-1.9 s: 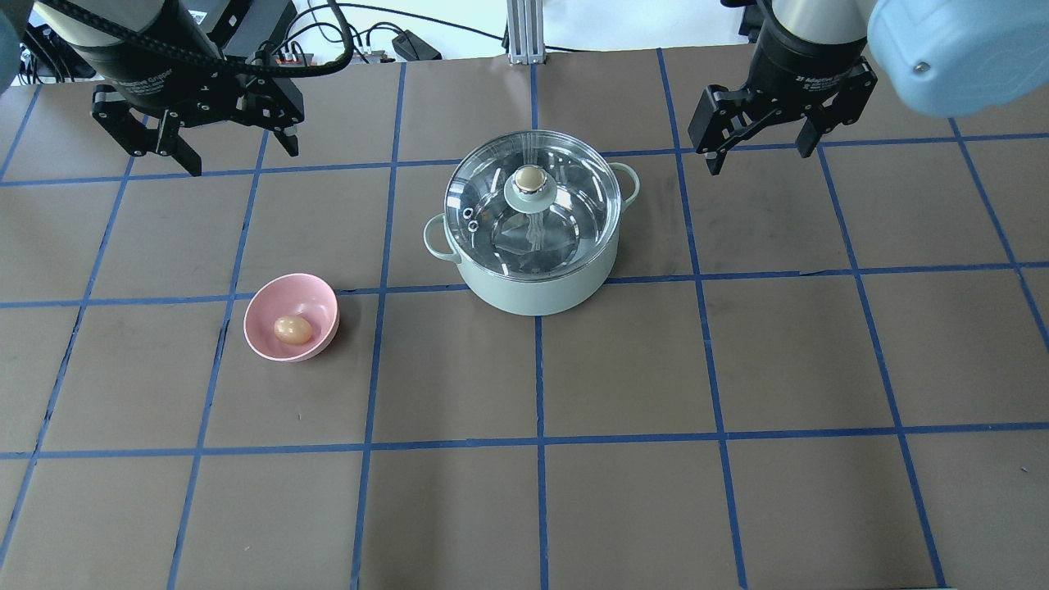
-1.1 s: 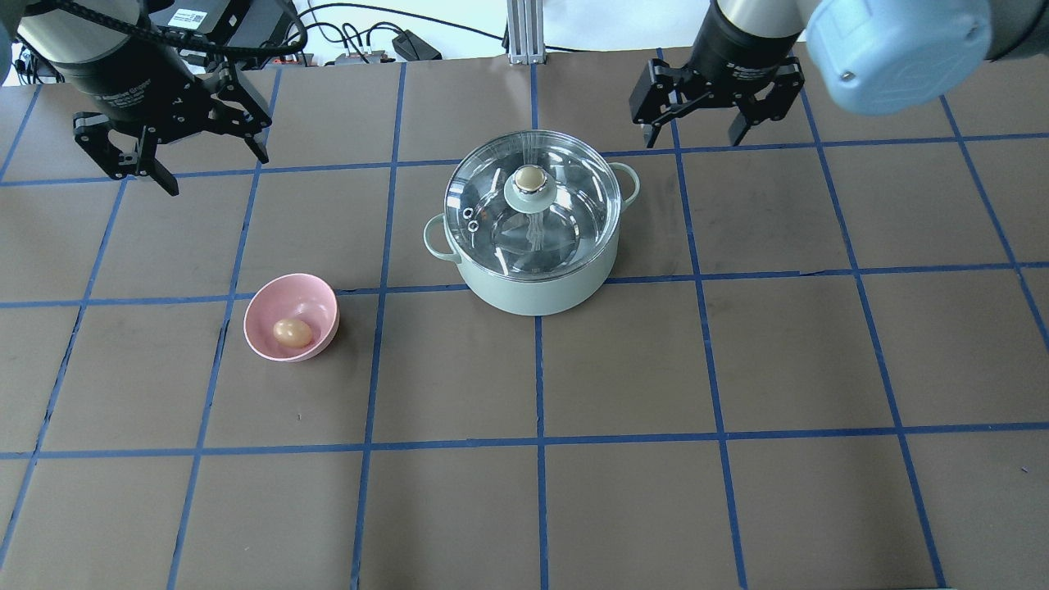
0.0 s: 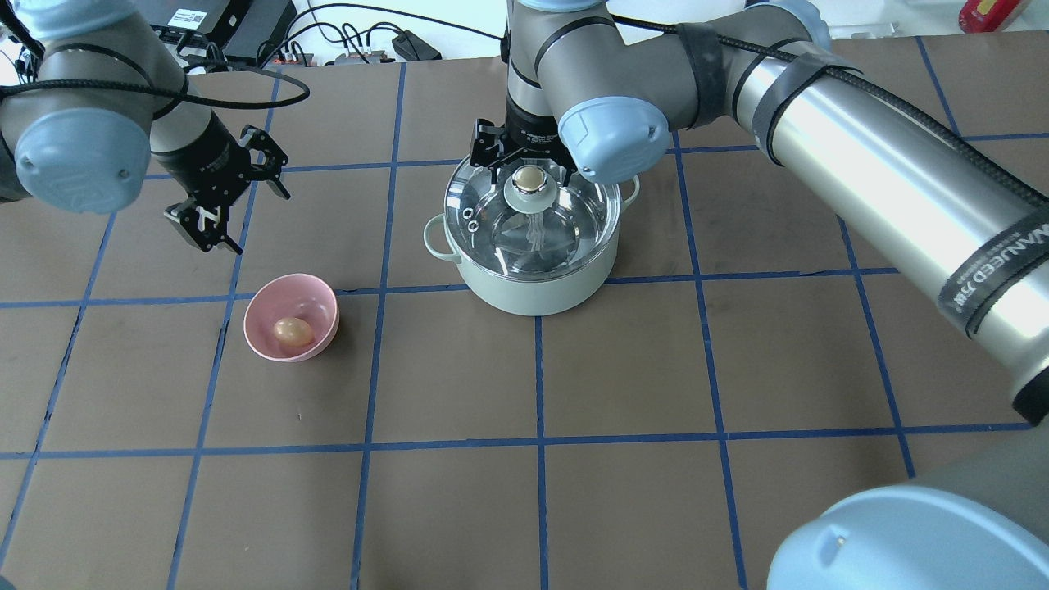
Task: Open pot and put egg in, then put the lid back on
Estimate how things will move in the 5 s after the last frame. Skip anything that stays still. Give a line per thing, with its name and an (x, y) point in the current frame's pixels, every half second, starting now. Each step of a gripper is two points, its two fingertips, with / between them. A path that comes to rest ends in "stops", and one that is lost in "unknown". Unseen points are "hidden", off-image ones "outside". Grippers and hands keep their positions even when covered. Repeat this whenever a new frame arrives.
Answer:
glass pot lid: (533, 203) (533, 203) (534, 201) (565, 184) (666, 154) (720, 148) (777, 141) (806, 142) stops
robot's left gripper: (237, 245)/(280, 195) (262, 299)/(295, 249) (268, 329)/(299, 280) (269, 336)/(301, 287) (272, 347)/(304, 299) (275, 353)/(307, 305) (275, 352)/(307, 305) (278, 351)/(309, 305) (282, 353)/(313, 308) (284, 352)/(315, 308) (292, 347)/(313, 316)
robot's right gripper: (496, 182)/(561, 186) (495, 188)/(556, 189) (507, 189)/(541, 189) (528, 165)/(565, 165) (650, 133)/(689, 131) (743, 122)/(782, 118) (777, 120)/(817, 115) (780, 119)/(821, 114) stops

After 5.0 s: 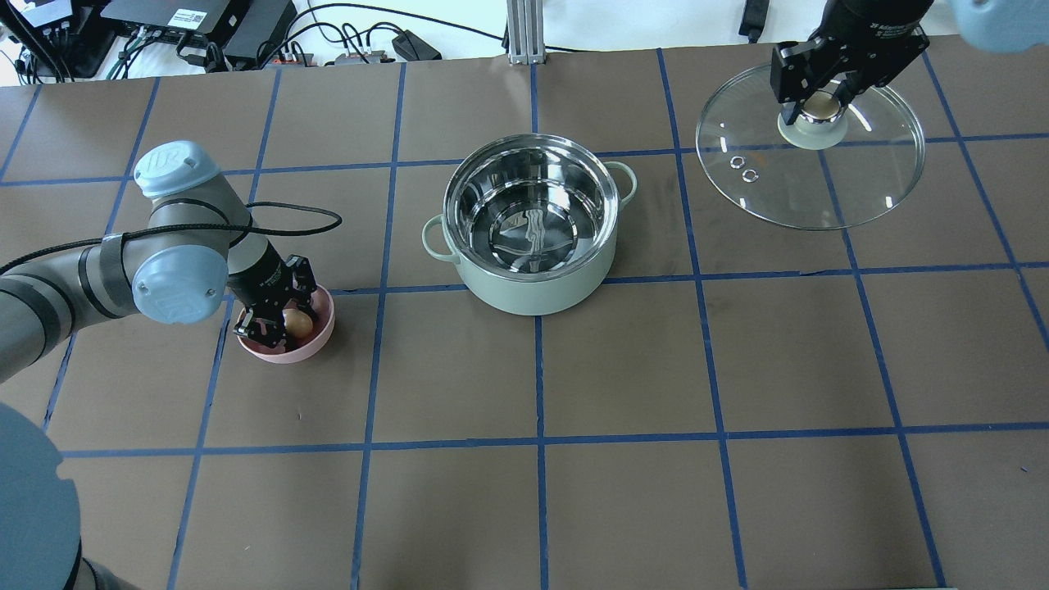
brown egg: (297, 323) (293, 322) (266, 275) (294, 207) (347, 180) (465, 176) (497, 196) (504, 205) (509, 210) (516, 214) (523, 219)
robot's left gripper: (292, 347)/(313, 316) (292, 342)/(308, 319) (266, 309)/(285, 286) (275, 224)/(298, 200) (383, 194)/(410, 173) (454, 191)/(484, 176) (485, 209)/(516, 198) (490, 215)/(521, 210) (497, 210)/(527, 207) (509, 219)/(539, 216) (513, 225)/(542, 221)

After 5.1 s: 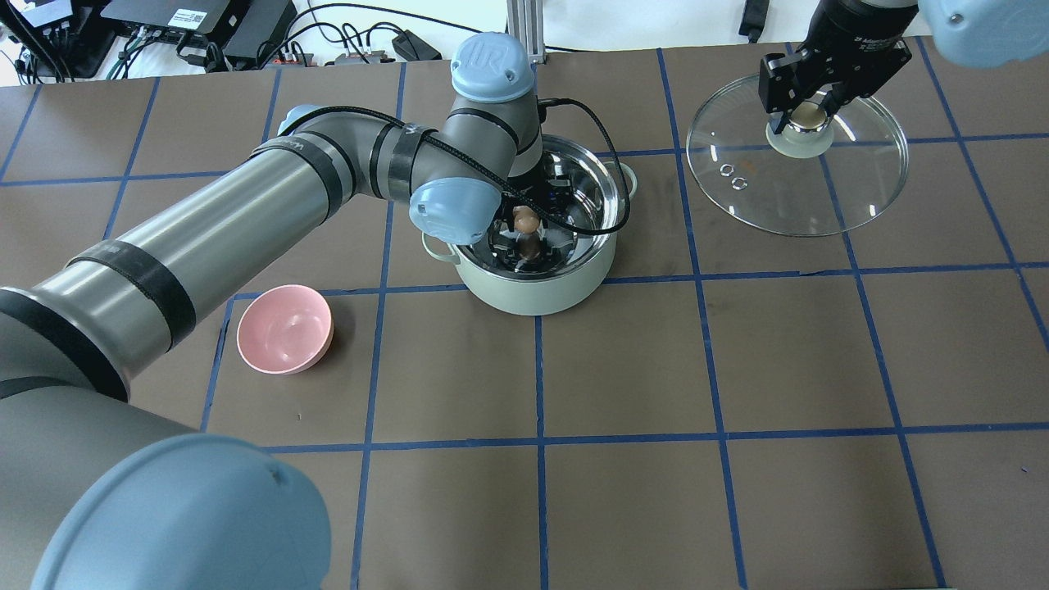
glass pot lid: (797, 156) (796, 157) (792, 157) (745, 162) (655, 173) (582, 184) (545, 197) (529, 207) stops
brown egg: (524, 220) (524, 220) (513, 224) (500, 225) (492, 225) stops
robot's left gripper: (513, 225)/(542, 221) (506, 214)/(548, 209) (491, 180)/(556, 169) (396, 157)/(467, 138) (235, 155)/(311, 132) (183, 173)/(271, 145) (230, 183)/(322, 158) stops
robot's right gripper: (771, 136)/(810, 131) (770, 137)/(809, 132) (769, 137)/(809, 132) (747, 137)/(786, 133) (646, 144)/(686, 143) (547, 167)/(584, 166) (513, 183)/(550, 184) (506, 191)/(542, 190) stops

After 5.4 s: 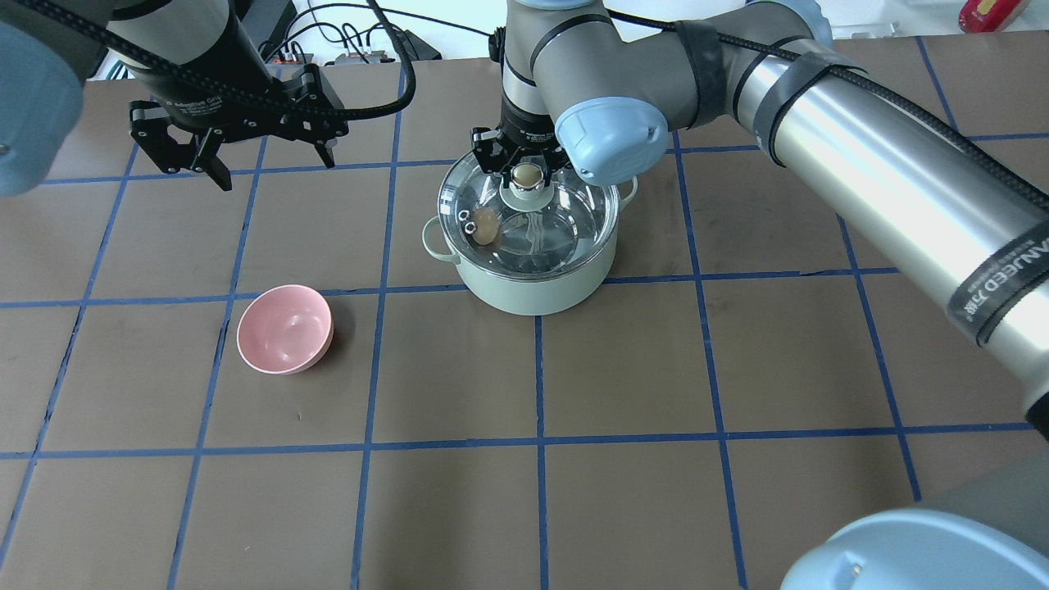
robot's right gripper: (505, 187)/(540, 186) (504, 181)/(539, 180) (507, 178)/(542, 176) (509, 181)/(544, 179) (508, 182)/(543, 181) (507, 182)/(542, 181) (509, 191)/(544, 189) (509, 193)/(543, 191) (496, 184)/(556, 182) (551, 157)/(622, 159) (706, 111)/(783, 117)

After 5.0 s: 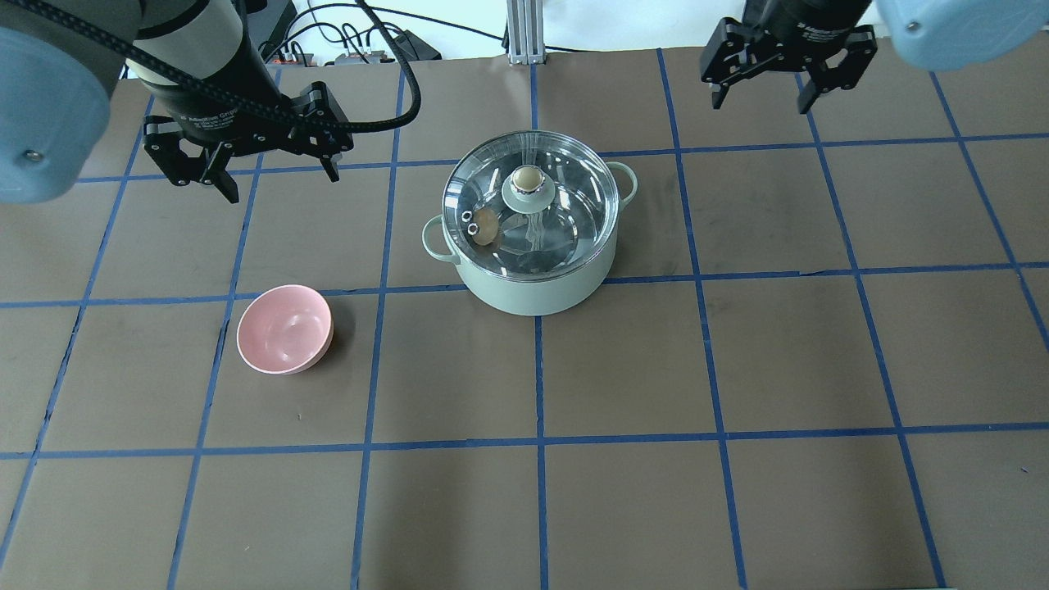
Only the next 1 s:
robot's right gripper: (706, 111)/(783, 117) (772, 115)/(856, 118) (766, 134)/(848, 138)

